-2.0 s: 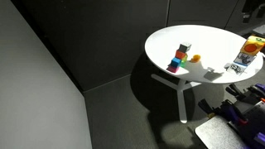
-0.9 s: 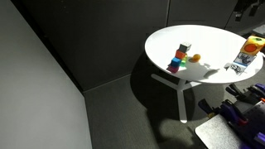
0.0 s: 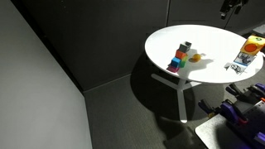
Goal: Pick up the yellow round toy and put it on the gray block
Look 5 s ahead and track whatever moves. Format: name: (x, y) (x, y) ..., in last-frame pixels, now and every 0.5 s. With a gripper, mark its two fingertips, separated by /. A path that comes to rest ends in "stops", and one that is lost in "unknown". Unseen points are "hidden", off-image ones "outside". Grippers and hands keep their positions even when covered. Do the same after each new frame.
gripper: (236, 14)/(224, 20) (236, 20)/(224, 25) (238, 25)/(226, 29) (234, 28)/(225, 33) (227, 28)/(220, 33) (226, 28)/(220, 33) (225, 29)/(219, 34) (216, 35)/(210, 40) (208, 43)/(201, 48) (206, 48)/(198, 52) (204, 49)/(197, 54)

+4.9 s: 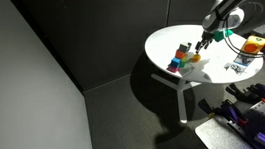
yellow round toy: (196, 58) (196, 58) (196, 58) (197, 58) (197, 56) (199, 51) (202, 44) (202, 36) (201, 30) stops
gripper: (205, 49)/(197, 53) (203, 51)/(195, 55) (201, 53)/(194, 58) (200, 56)/(195, 59) (200, 55)/(195, 58) (203, 50)/(197, 53) (205, 43)/(199, 46) (205, 35)/(200, 38) (205, 28)/(199, 32) stops

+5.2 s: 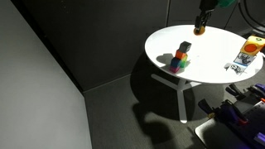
yellow round toy: (199, 30) (199, 30) (199, 31) (197, 32) (193, 33) (189, 35) (185, 37) (185, 38) (185, 37) (186, 38) (187, 39)
gripper: (203, 29)/(198, 33) (203, 29)/(198, 33) (203, 29)/(198, 33) (201, 30)/(196, 34) (197, 31)/(192, 35) (191, 34)/(187, 38) (188, 35)/(184, 39) (188, 36)/(184, 40) (189, 35)/(184, 39) (189, 36)/(185, 40) (190, 37)/(186, 41)

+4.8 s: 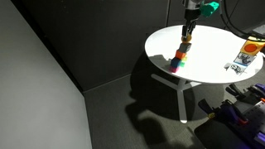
gripper: (190, 36)/(185, 41) (190, 38)/(186, 42) (191, 38)/(186, 42) (191, 38)/(187, 42) (192, 37)/(187, 42) (193, 36)/(187, 42) (193, 34)/(187, 40) (196, 31)/(188, 37) (200, 30)/(191, 35) (205, 28)/(195, 34) (208, 24)/(198, 29)

